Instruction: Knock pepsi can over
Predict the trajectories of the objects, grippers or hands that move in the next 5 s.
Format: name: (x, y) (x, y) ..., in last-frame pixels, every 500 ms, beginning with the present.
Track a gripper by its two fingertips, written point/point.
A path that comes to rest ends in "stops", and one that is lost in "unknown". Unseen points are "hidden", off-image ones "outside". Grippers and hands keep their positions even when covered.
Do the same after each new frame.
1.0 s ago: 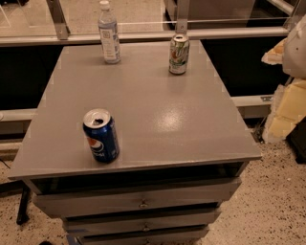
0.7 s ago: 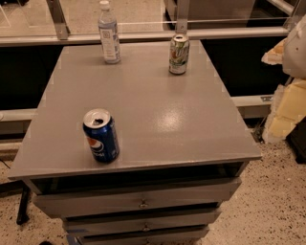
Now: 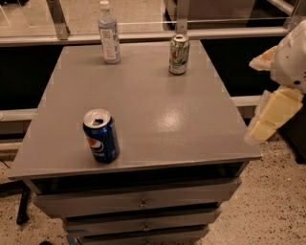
blue pepsi can: (101, 135) (101, 135) (101, 135) (101, 135) (101, 135) (101, 135) (101, 135) (101, 135) (101, 135) (98, 125) (93, 103)
robot gripper: (247, 141)/(250, 64) (208, 155)/(216, 83) (173, 172)/(185, 100) (167, 171)/(179, 99) (148, 168)/(164, 96) (126, 165)/(146, 95) (105, 164)/(129, 96) (91, 163)/(117, 98) (89, 160)/(117, 100) (88, 138)/(117, 85) (89, 99)/(120, 57)

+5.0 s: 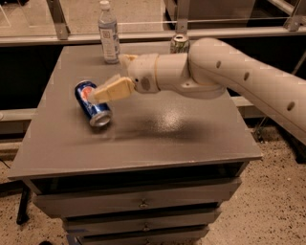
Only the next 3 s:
blue pepsi can: (93, 103) (101, 96) (112, 91) (117, 88) (121, 86) (125, 85) (127, 86)
robot gripper: (89, 99)/(120, 57) (96, 86)/(124, 50) (104, 88)/(134, 56) (104, 98)/(134, 65) (104, 107)/(135, 75) (104, 114)/(136, 82) (107, 115)/(138, 83)

